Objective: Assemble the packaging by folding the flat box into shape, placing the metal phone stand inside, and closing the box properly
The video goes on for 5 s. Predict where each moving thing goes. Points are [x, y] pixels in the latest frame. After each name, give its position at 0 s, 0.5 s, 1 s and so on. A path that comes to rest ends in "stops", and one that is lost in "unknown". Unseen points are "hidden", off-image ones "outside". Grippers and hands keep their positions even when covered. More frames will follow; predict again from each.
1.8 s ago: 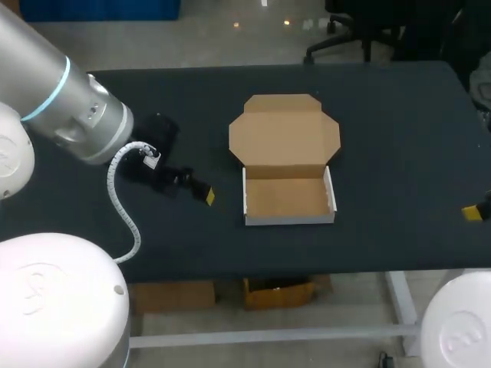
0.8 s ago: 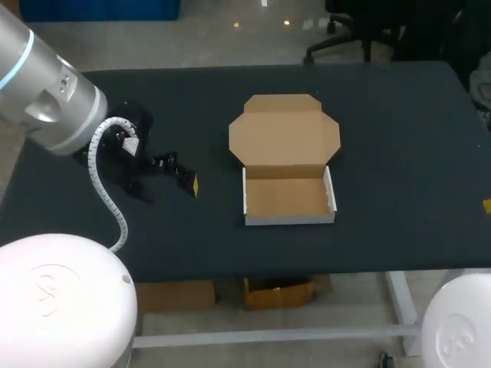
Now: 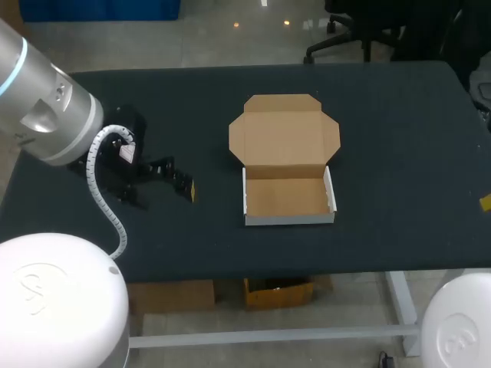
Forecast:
robot's left gripper: [165, 195] [163, 194] [157, 197] [154, 193] [154, 186] [150, 180] [152, 178] [149, 174] [144, 166] [136, 153] [132, 148]

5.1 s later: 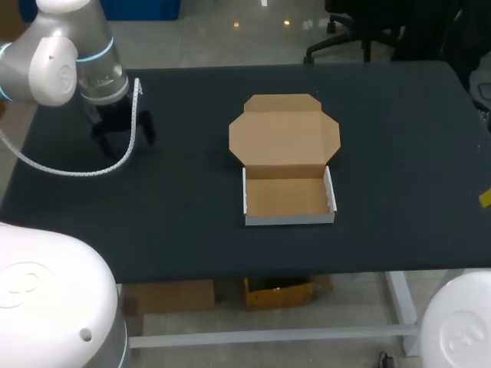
robot's left gripper: [131, 147] [125, 144] [125, 143] [125, 143] [124, 142] [121, 136] [115, 131] [110, 129] [108, 126] [105, 121] [102, 119]

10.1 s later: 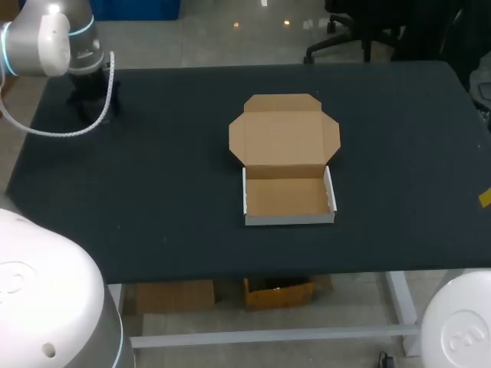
dark metal phone stand: [101, 113] [101, 113] [101, 114] [104, 120] [108, 123] [113, 125] [122, 131] [131, 137] [140, 142] [149, 147] [151, 149]
robot's left gripper: [100, 114] [100, 113] [100, 113] [101, 116] [106, 118] [112, 119] [121, 123] [134, 129] [145, 136] [150, 140] [152, 141]
robot's right gripper: outside outside outside outside outside outside outside outside outside outside [484, 180]

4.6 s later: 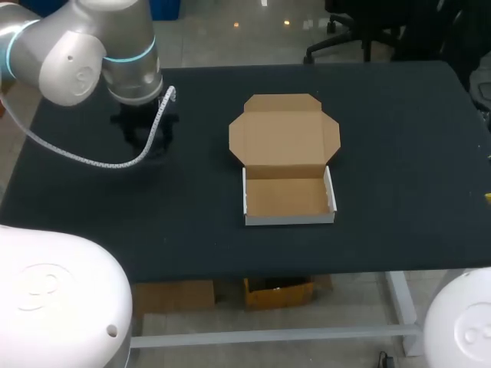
dark metal phone stand: [150, 148] [151, 150] [154, 152] [162, 156] [170, 160] [184, 166] [204, 166] [232, 173] [254, 181] [272, 188] [284, 188]
robot's left gripper: [150, 140] [152, 141] [153, 143] [157, 144] [170, 150] [184, 155] [204, 156] [232, 160] [254, 169] [271, 178] [284, 179]
robot's right gripper: outside [479, 177] [473, 168] stops

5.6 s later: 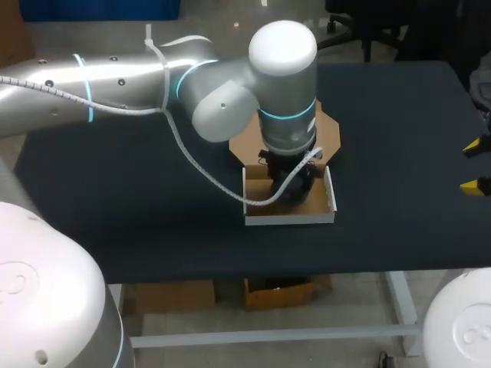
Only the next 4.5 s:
robot's left gripper: [291, 181] [289, 182] [290, 181] [286, 178] [282, 176] [280, 176] [278, 180] stops

